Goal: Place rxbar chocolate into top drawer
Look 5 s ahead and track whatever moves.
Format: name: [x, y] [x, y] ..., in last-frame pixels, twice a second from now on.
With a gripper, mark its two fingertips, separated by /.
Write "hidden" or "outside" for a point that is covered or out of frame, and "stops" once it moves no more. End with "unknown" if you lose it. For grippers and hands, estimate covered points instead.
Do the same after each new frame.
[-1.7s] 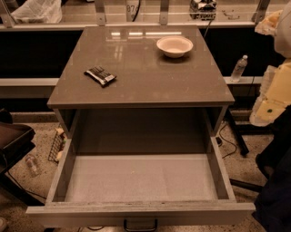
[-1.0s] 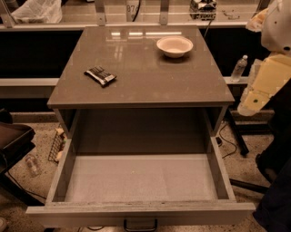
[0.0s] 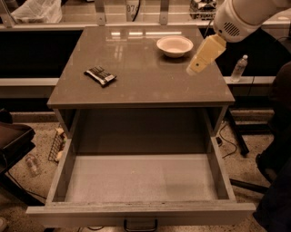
robot gripper: [190, 72]/[194, 61] [172, 71]/[176, 61] [161, 70]/[166, 60] [152, 68]/[157, 59] [139, 67]/[144, 58] [125, 66]/[130, 57] [111, 64]/[117, 55] [104, 71]/[110, 61] [99, 76]/[105, 66] [92, 77]/[98, 67] [87, 81]/[93, 70]

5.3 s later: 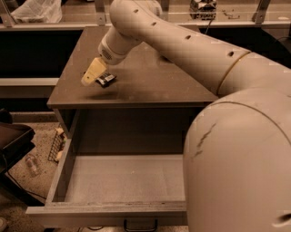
black rxbar chocolate bar: [100, 76] [100, 76] [100, 76] [99, 77] [99, 77] [108, 74] [134, 64] [153, 73] [167, 101] [171, 122] [156, 127]
robot gripper: [84, 84]/[90, 72] [80, 88]/[87, 76] [82, 92]/[96, 75] [86, 88]/[99, 74] [91, 84]/[100, 74] [103, 79]/[109, 71] [129, 68]/[133, 61] [148, 77]/[152, 70] [161, 106]/[165, 98] [165, 126]/[169, 118] [151, 132]/[155, 121]

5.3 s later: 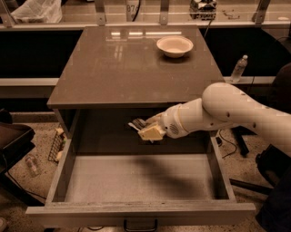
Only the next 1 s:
black rxbar chocolate bar: [145, 130] [144, 132] [141, 136]
robot gripper: [141, 135]/[145, 124] [140, 137]/[145, 124] [136, 141]/[143, 126]

